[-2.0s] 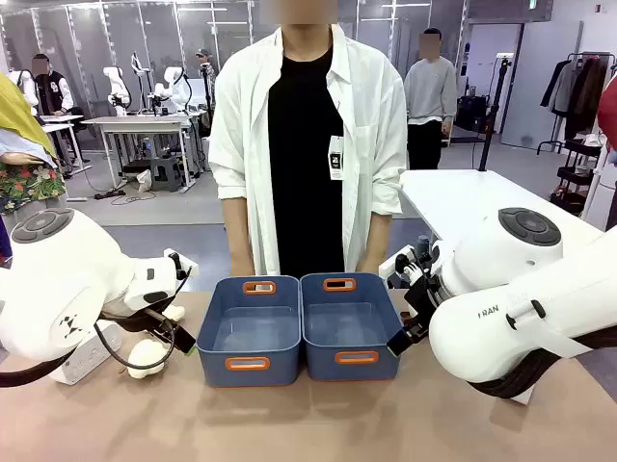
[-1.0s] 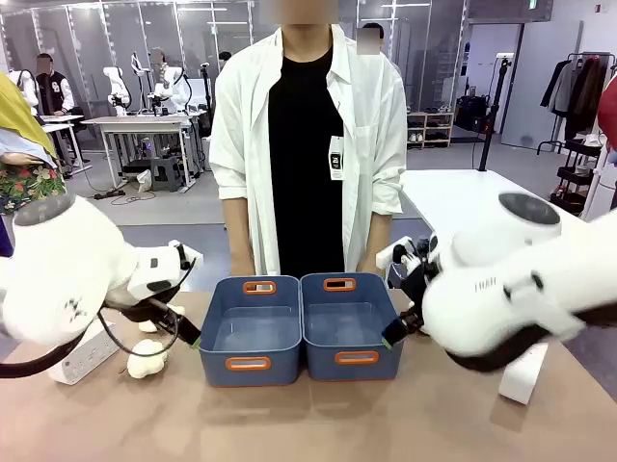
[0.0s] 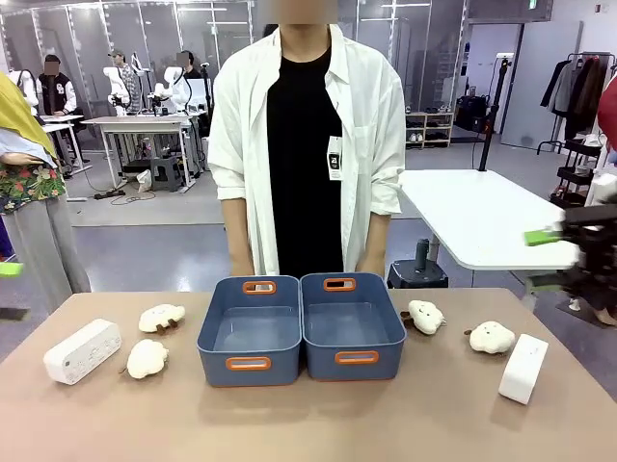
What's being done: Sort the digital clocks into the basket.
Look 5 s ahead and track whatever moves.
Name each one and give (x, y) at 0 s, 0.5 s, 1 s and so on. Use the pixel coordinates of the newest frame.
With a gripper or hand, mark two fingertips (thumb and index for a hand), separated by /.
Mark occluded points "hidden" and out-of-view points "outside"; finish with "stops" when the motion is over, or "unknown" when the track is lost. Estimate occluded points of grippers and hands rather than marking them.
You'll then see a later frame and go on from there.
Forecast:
white cloud plush: (424, 317) (424, 317) (423, 314) (421, 311) (415, 298) (391, 245) (370, 276) (349, 307) (336, 325) stops
hand on the left: (251, 287)/(244, 298) (247, 287)/(241, 298) (245, 286)/(239, 298) (243, 285)/(237, 297) (242, 285)/(236, 296) (241, 285)/(235, 296) (231, 288)/(224, 301) (220, 292)/(213, 305) (215, 296)/(208, 309) (232, 290)/(226, 302) (275, 285)/(267, 298)
hand on the right: (358, 281)/(364, 295) (355, 281)/(362, 295) (369, 286)/(379, 301) (386, 293)/(401, 309) (397, 289)/(415, 306) (382, 241)/(400, 258) (364, 246)/(377, 259) (347, 251)/(354, 259) (340, 268)/(345, 277) (347, 270)/(354, 282) (374, 278)/(382, 288)
robot's left gripper: (12, 276)/(21, 316) outside outside outside outside outside outside outside outside (41, 294)/(7, 293) (70, 325)/(41, 306)
robot's right gripper: (536, 285)/(532, 243) outside stops

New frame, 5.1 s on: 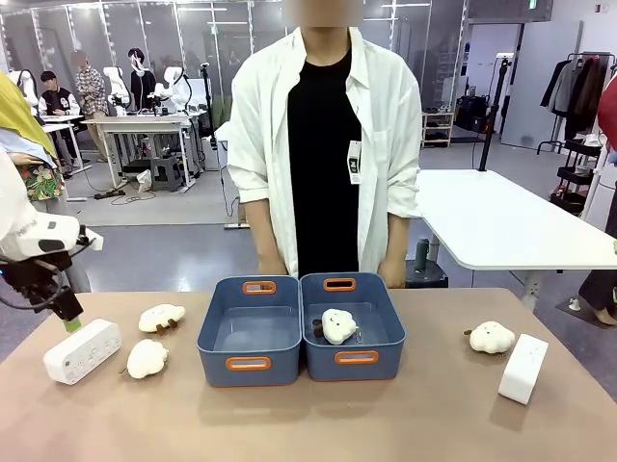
long white digital clock: (83, 351) (83, 351) (83, 352) (83, 351) (65, 333) (40, 306) hidden hidden hidden hidden hidden
white cloud plush: (162, 319) (162, 319) (162, 319) (162, 319) (162, 319) (164, 318) (169, 315) (196, 266) (330, 269) (351, 317) (367, 311)
hand on the left: (283, 284)/(276, 297) (272, 282)/(265, 295) (262, 280)/(255, 294) (256, 277)/(249, 290) (228, 277)/(212, 288) (187, 293)/(162, 305) (183, 316)/(166, 332) (209, 263)/(189, 284) (345, 271)/(334, 287) (325, 326)/(344, 336) (329, 245)/(337, 258)
hand on the right: (380, 279)/(388, 290) (373, 281)/(381, 292) (367, 283)/(375, 295) (367, 283)/(375, 295) (366, 282)/(374, 294) (366, 277)/(374, 291) (368, 270)/(375, 286) (368, 272)/(375, 288) (375, 274)/(383, 291) (396, 282)/(404, 288) (388, 283)/(394, 289)
robot's left gripper: (74, 332)/(45, 313) (94, 351)/(64, 334) (99, 373)/(70, 357) (93, 363)/(75, 354) (84, 351)/(64, 344) (20, 315)/outside outside stops

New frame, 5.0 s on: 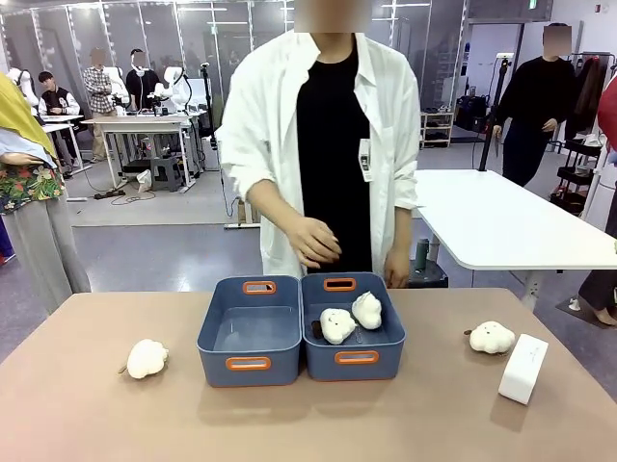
long white digital clock: hidden hidden (60, 252) (114, 268) (181, 287) (249, 306) (240, 309) (236, 322) (239, 334) stops
white cloud plush: (491, 338) (491, 338) (491, 338) (491, 338) (491, 338) (491, 338) (491, 338) (491, 338) (487, 336) (468, 329) (430, 317)
hand on the left: (329, 245)/(337, 258) (242, 281)/(235, 294) (250, 280)/(243, 293) outside outside outside (258, 273)/(253, 287) (262, 273)/(255, 287) (265, 275)/(259, 288) (277, 272)/(269, 288) (279, 272)/(271, 288)
hand on the right: (388, 283)/(394, 289) (368, 272)/(378, 285) (357, 277)/(365, 290) (361, 280)/(369, 293) (369, 283)/(377, 296) (377, 286)/(385, 298) (407, 274)/(412, 285) (444, 289)/(459, 299) (452, 312)/(479, 323) (439, 319)/(460, 322) (412, 309)/(426, 313)
robot's left gripper: outside outside (53, 261)/(36, 264) (198, 275)/(170, 278) (248, 287)/(223, 288) (263, 309)/(239, 307) (257, 307)/(233, 306) (249, 329)/(225, 329) (258, 328)/(219, 328) stops

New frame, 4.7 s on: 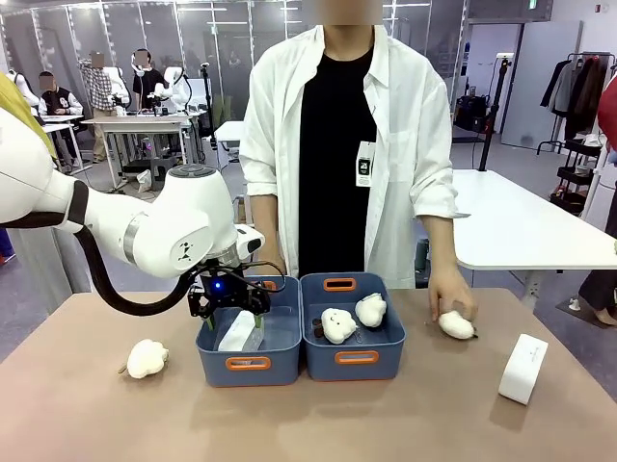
white cloud plush: (456, 324) (412, 313) (368, 301) (354, 318) (353, 333) stops
hand on the left: (283, 270)/(276, 288) (275, 273)/(268, 289) (267, 275)/(260, 289) (256, 277)/(249, 291) (251, 279)/(244, 293) (247, 281)/(241, 295) (237, 285)/(230, 298) (219, 292)/(212, 306) (222, 287)/(214, 299) (229, 278)/(222, 289) (236, 269)/(229, 278)
hand on the right: (435, 320)/(449, 317) (397, 302)/(410, 310) (359, 283)/(371, 303) (348, 304)/(356, 327) (342, 309)/(349, 335) (336, 283)/(344, 300) (341, 266)/(350, 271) (356, 263)/(363, 271) (364, 269)/(371, 277) (371, 276)/(378, 286) (378, 283)/(385, 295)
robot's left gripper: (258, 325)/(215, 326) (258, 322)/(215, 324) (235, 285)/(194, 294) (235, 285)/(194, 294) (228, 273)/(188, 288) (236, 291)/(195, 300) (183, 244)/(159, 278) outside outside outside outside
robot's right gripper: outside outside outside outside outside outside outside outside (613, 294)/(607, 249) (591, 303)/(548, 261) (588, 332)/(534, 302)

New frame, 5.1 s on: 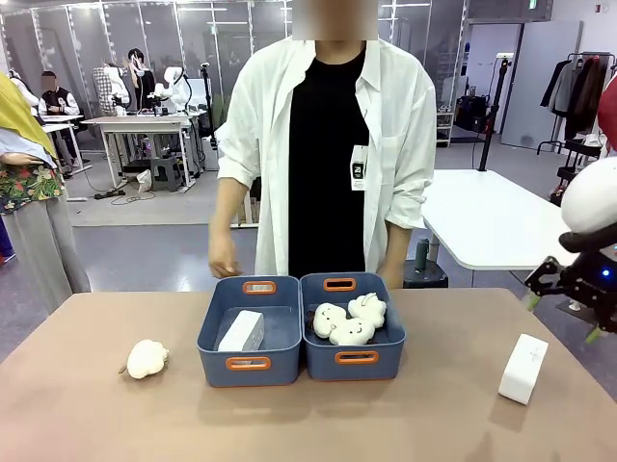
white rectangular digital clock: (523, 369) (523, 369) (523, 369) (506, 343) (478, 300) hidden hidden hidden (585, 250) (439, 244) (323, 264)
white cloud plush: (147, 359) (152, 357) (158, 354) (187, 326) (231, 282) (274, 274) (317, 292) (360, 310) stops
hand on the left: (237, 268)/(230, 276) (212, 297)/(203, 312) (187, 326)/(176, 347) (201, 310)/(189, 332) (240, 263)/(230, 284) (281, 256)/(270, 275) (323, 275)/(308, 292) (365, 294)/(347, 309) (259, 274)/(251, 287) (185, 292)/(177, 303) (217, 291)/(209, 304)
hand on the right: (379, 285)/(387, 296) (370, 281)/(378, 293) (362, 276)/(369, 289) (361, 276)/(368, 289) (365, 279)/(372, 292) (369, 279)/(376, 292) (372, 278)/(381, 291) (376, 276)/(385, 290) (351, 274)/(359, 288) (344, 276)/(355, 288) outside
robot's right gripper: (587, 340)/(533, 310) (563, 368)/(513, 336) (538, 389)/(493, 361) (528, 394)/(505, 381) (503, 358)/(479, 341) (442, 260)/(428, 238) outside outside (556, 267)/(555, 236) (417, 264)/(404, 241) (323, 279)/(305, 265)

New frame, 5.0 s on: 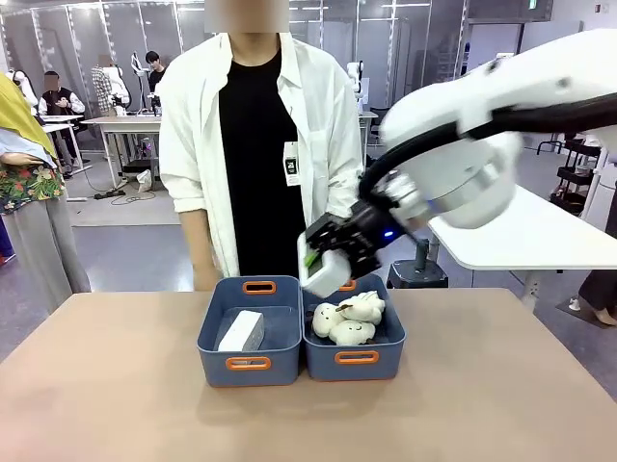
white rectangular digital clock: (323, 264) (305, 286) (287, 307) (277, 326) (271, 330) stops
hand on the left: (217, 291)/(209, 304) (230, 288)/(222, 302) (242, 285)/(235, 299) (250, 285)/(242, 298) (246, 285)/(238, 298) (246, 285)/(238, 298) (248, 286)/(240, 299) stops
robot's right gripper: (323, 279)/(305, 265) (297, 306)/(276, 299) (287, 321)/(265, 315) (290, 318)/(258, 308) (294, 304)/(255, 292) (295, 309)/(256, 297) (295, 308)/(256, 297) (298, 304)/(259, 293) (422, 283)/(379, 277) (592, 317)/(535, 305) outside/(582, 316)

